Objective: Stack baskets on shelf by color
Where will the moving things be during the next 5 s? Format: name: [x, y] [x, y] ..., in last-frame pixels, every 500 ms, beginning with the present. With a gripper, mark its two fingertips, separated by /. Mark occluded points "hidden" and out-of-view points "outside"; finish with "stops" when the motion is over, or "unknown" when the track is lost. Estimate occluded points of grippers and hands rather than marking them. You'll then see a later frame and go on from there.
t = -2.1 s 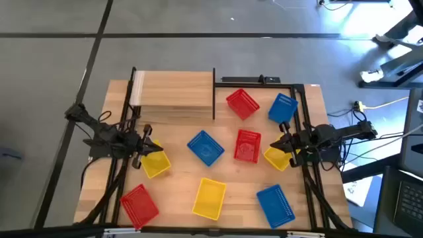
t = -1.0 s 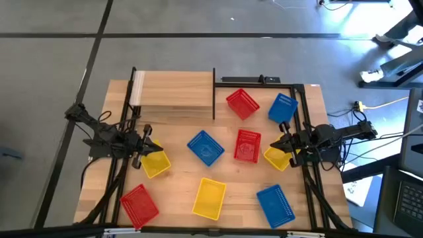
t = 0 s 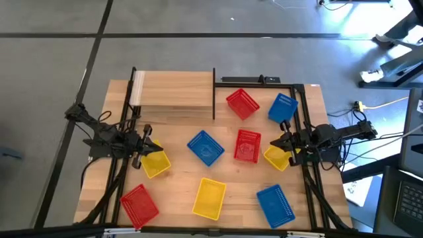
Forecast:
robot's left gripper: [162, 150]/[162, 150] [162, 150]/[162, 150] [159, 136]/[159, 136] [160, 125]/[160, 125] [168, 123]/[168, 123] [169, 129]/[169, 129] stops
robot's right gripper: [270, 142]/[270, 142] [274, 122]/[274, 122] [274, 114]/[274, 114] [278, 110]/[278, 110] [275, 138]/[275, 138] [265, 144]/[267, 141] [257, 136]/[258, 131] [253, 136]/[253, 132] [251, 133]/[251, 129] [250, 134]/[251, 130] [249, 136]/[249, 133]

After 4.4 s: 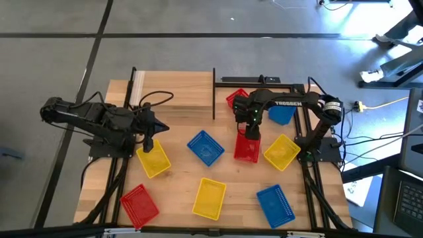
red plastic basket: [247, 145] [246, 145] [246, 145] [243, 142] [238, 136] [222, 110] [204, 87] [199, 82] [202, 84] stops
robot's left gripper: [170, 128]/[170, 128] [169, 129]/[169, 129] [169, 129]/[169, 129] [169, 129]/[169, 129] [169, 130]/[169, 130] [169, 130]/[169, 130] [169, 129]/[169, 129] [169, 129]/[169, 129] [169, 129]/[169, 129] [169, 129]/[169, 129] [168, 115]/[168, 115]
robot's right gripper: [251, 134]/[251, 130] [249, 136]/[250, 132] [246, 134]/[246, 134] [242, 134]/[242, 134] [239, 122]/[239, 122] [227, 94]/[227, 94] [209, 68]/[209, 68] [205, 68]/[205, 68] [206, 70]/[206, 70] stops

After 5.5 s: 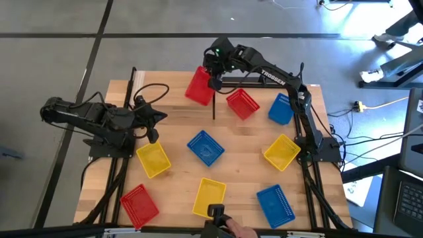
red plastic basket: [201, 86] [190, 85] [190, 85] [190, 85] [190, 85] [190, 85] [191, 85] [195, 86] [199, 87] stops
robot's left gripper: [168, 115]/[168, 115] [168, 115]/[168, 115] [168, 115]/[168, 115] [162, 98]/[162, 98] [155, 86]/[155, 86] [162, 84]/[162, 84] [174, 82]/[174, 82] [182, 87]/[182, 87] [187, 89]/[187, 89] [182, 98]/[182, 98] [166, 143]/[166, 143]
robot's right gripper: [206, 73]/[206, 71] [203, 73]/[204, 70] [193, 97]/[193, 97] [187, 106]/[187, 106] [187, 93]/[187, 93] [194, 84]/[194, 84] [204, 85]/[204, 85] [206, 85]/[206, 85] [206, 85]/[206, 85] [218, 80]/[218, 80] [234, 106]/[234, 106]

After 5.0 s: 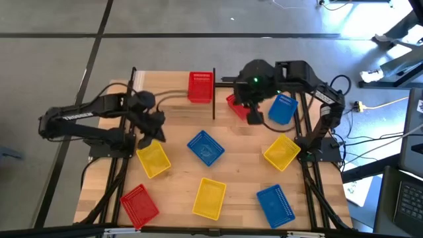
yellow plastic basket: [153, 159] [153, 159] [153, 159] [153, 159] [153, 159] [153, 159] [153, 158] [152, 158] [154, 159] [155, 151] [164, 135]
robot's left gripper: [166, 143]/[166, 143] [157, 160]/[157, 160] [163, 156]/[163, 156] [166, 159]/[166, 161] [165, 162]/[167, 165] [165, 167]/[167, 170] [166, 166]/[168, 169] [166, 169]/[168, 172] [168, 171]/[168, 171] [163, 165]/[163, 165] [173, 157]/[173, 157]
robot's right gripper: [234, 106]/[234, 106] [242, 132]/[242, 132] stops

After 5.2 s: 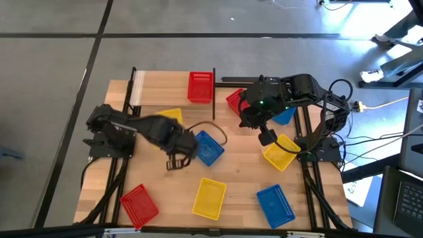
yellow plastic basket: [167, 129] [169, 103] [170, 77] [172, 80] [174, 82] stops
robot's left gripper: [178, 146]/[178, 146] [179, 108]/[179, 108] [177, 94]/[177, 94] [178, 97]/[178, 97] [179, 98]/[179, 98] [180, 97]/[180, 98] [180, 97]/[180, 100] [180, 88]/[180, 91] [185, 110]/[185, 112] [182, 134]/[184, 136] [180, 140]/[182, 142]
robot's right gripper: [241, 127]/[241, 127] [239, 127]/[239, 127] [236, 122]/[236, 122] [234, 121]/[234, 121] [234, 120]/[234, 120] [233, 120]/[233, 120] [233, 120]/[233, 120] [235, 121]/[235, 121] [248, 122]/[248, 122] [254, 133]/[254, 133] [236, 139]/[236, 139]

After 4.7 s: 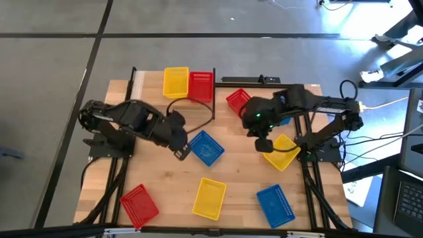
blue plastic basket: [206, 147] [206, 147] [206, 147] [206, 147] [206, 147] [206, 147] [204, 148] [192, 152] stops
robot's left gripper: [180, 141]/[182, 143] [179, 143]/[181, 146] [179, 143]/[181, 146] [179, 143]/[181, 145] [179, 143]/[181, 145] [179, 143]/[181, 145] [179, 144]/[181, 146] [179, 144]/[181, 146] [178, 146]/[180, 148] [170, 142]/[171, 144] [181, 141]/[183, 143]
robot's right gripper: [248, 137]/[248, 137] [232, 141]/[232, 140] [223, 143]/[225, 139] [218, 147]/[220, 144] [218, 146]/[220, 143] [219, 146]/[221, 143] [217, 150]/[219, 147] [203, 151]/[204, 149] [207, 151]/[207, 148] [217, 145]/[216, 140] [233, 149]/[230, 143]

